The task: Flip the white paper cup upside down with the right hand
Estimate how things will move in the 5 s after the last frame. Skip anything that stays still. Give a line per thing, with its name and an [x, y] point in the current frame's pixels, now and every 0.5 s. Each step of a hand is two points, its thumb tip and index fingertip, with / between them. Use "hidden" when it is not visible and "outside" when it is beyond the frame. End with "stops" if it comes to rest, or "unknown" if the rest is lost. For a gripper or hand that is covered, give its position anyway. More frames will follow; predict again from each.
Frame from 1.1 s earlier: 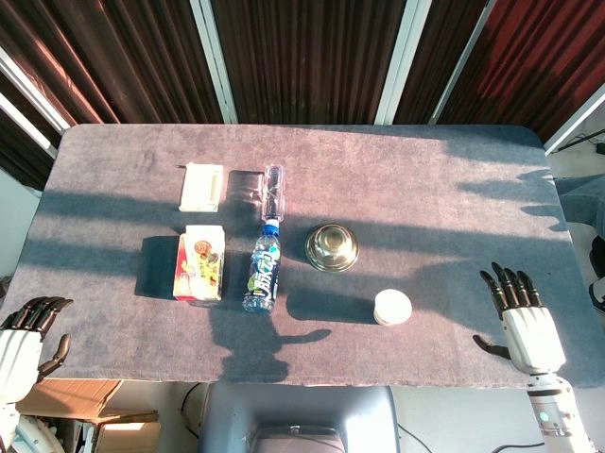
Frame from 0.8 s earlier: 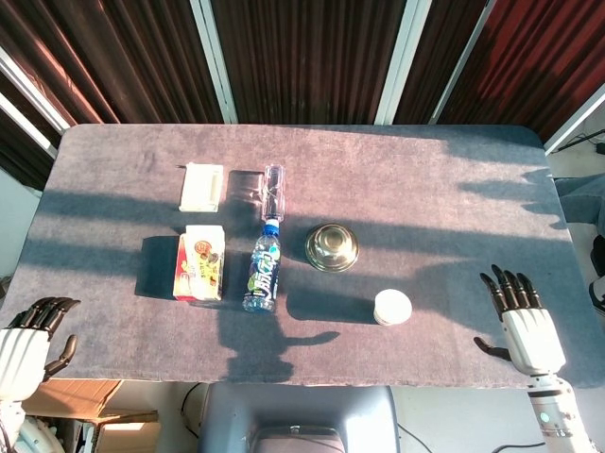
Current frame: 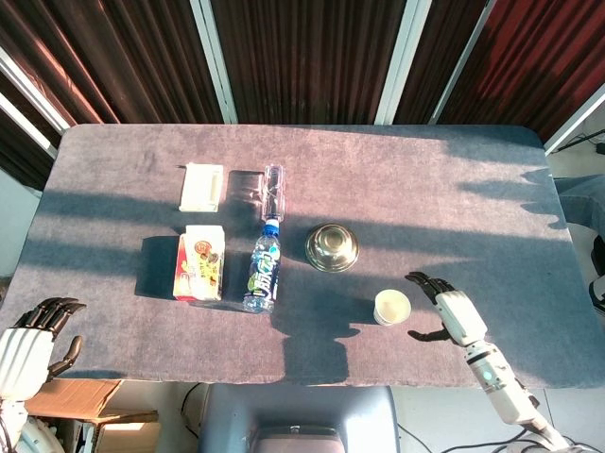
white paper cup: [392, 308] [391, 306] [391, 301] [381, 295] [377, 295] [373, 296] [372, 297] [368, 296] [362, 297] [362, 298] [360, 307]
left robot hand: [78, 336]/[86, 306] [78, 337]/[85, 309] [79, 339]/[88, 311] [82, 340]/[90, 313] stops
right robot hand: [408, 332]/[405, 277] [389, 324]/[385, 282] [389, 316]/[386, 281] [386, 309]/[372, 279] [387, 306]/[361, 262] [388, 303]/[370, 255] [386, 304]/[376, 275] [383, 298]/[370, 277] [381, 292]/[354, 284] [386, 292]/[349, 282] [392, 285]/[339, 265]

